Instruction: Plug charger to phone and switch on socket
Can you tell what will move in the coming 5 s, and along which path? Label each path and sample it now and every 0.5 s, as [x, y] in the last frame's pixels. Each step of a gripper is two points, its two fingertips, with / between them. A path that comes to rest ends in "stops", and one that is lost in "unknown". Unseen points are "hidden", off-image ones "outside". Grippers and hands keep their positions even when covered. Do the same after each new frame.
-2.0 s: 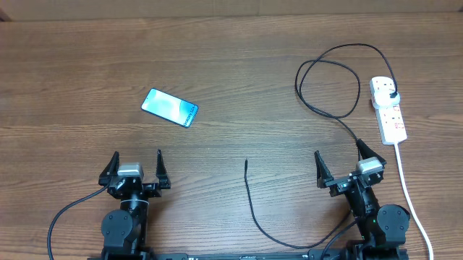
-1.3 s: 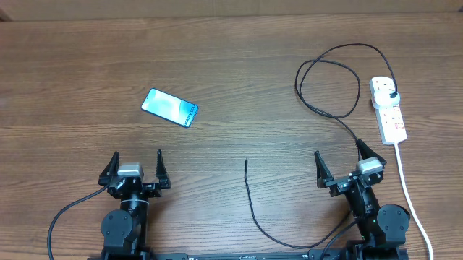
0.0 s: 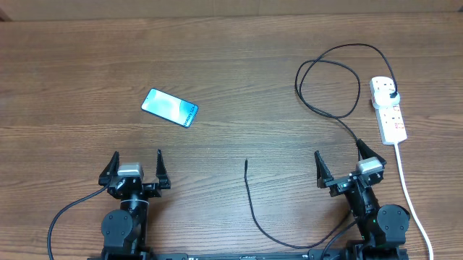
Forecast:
robot's left gripper: [119, 154]/[158, 152] [119, 154]/[158, 152] [119, 154]/[158, 152] [119, 154]/[158, 152] [119, 154]/[158, 152] [119, 154]/[158, 152] [119, 154]/[159, 152] [122, 154]/[162, 153] [114, 150]/[156, 149] [112, 123]/[154, 120] [143, 102]/[179, 103]

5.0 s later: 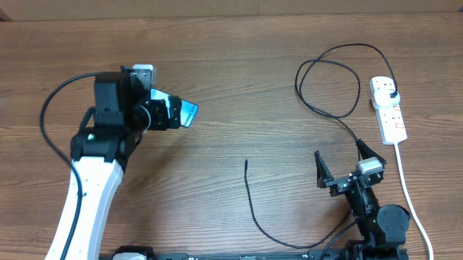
robot's left gripper: [143, 102]/[179, 103] [140, 113]/[174, 100] [133, 85]/[169, 69] [148, 97]/[178, 74] [151, 111]/[169, 83] [160, 113]/[176, 87] [161, 117]/[177, 93] [161, 115]/[177, 91] [163, 119]/[178, 95] [163, 119]/[179, 95] [161, 121]/[176, 97]

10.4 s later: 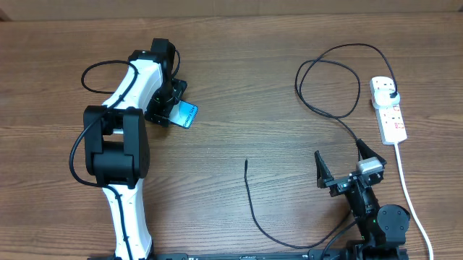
robot's left gripper: [163, 128]/[176, 101] [163, 128]/[175, 101] [163, 128]/[175, 101] [163, 127]/[174, 102] [162, 126]/[174, 102] [162, 126]/[174, 102] [162, 125]/[173, 102] [162, 123]/[171, 104] [162, 123]/[171, 104] [162, 122]/[172, 103] [159, 112]/[171, 94]

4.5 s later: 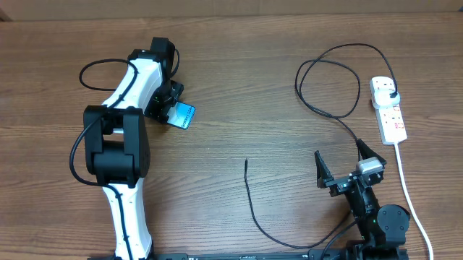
blue-screen smartphone: [167, 110] [168, 102] [185, 83] [208, 71] [224, 66] [229, 64] [229, 65] [228, 68] [228, 73] [227, 79] [226, 90]
robot's left gripper: [162, 122]/[172, 103] [159, 112]/[171, 94] [173, 94]/[185, 74] [209, 79]/[218, 55] [224, 76]/[230, 49] [228, 75]/[232, 47] [228, 75]/[232, 47] [227, 80]/[232, 53] [226, 85]/[231, 57] [225, 88]/[231, 61] [225, 98]/[235, 73]

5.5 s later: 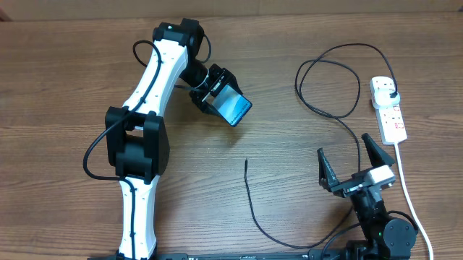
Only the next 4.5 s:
blue-screen smartphone: [226, 101] [219, 99] [215, 90] [212, 87] [217, 89] [231, 93] [241, 96] [250, 100] [255, 102] [256, 103]
robot's left gripper: [223, 114]/[240, 94] [216, 114]/[234, 95] [211, 101]/[229, 82] [203, 96]/[220, 75] [210, 99]/[224, 78] [225, 104]/[239, 83] [242, 108]/[256, 87] [249, 110]/[263, 89] stops
robot's right gripper: [322, 149]/[362, 135] [336, 149]/[370, 132] [320, 97]/[345, 93] [287, 82]/[295, 97] [271, 91]/[278, 110] [258, 98]/[269, 112] [254, 101]/[266, 113] [257, 100]/[270, 112] [259, 101]/[269, 110] [261, 104]/[267, 109]

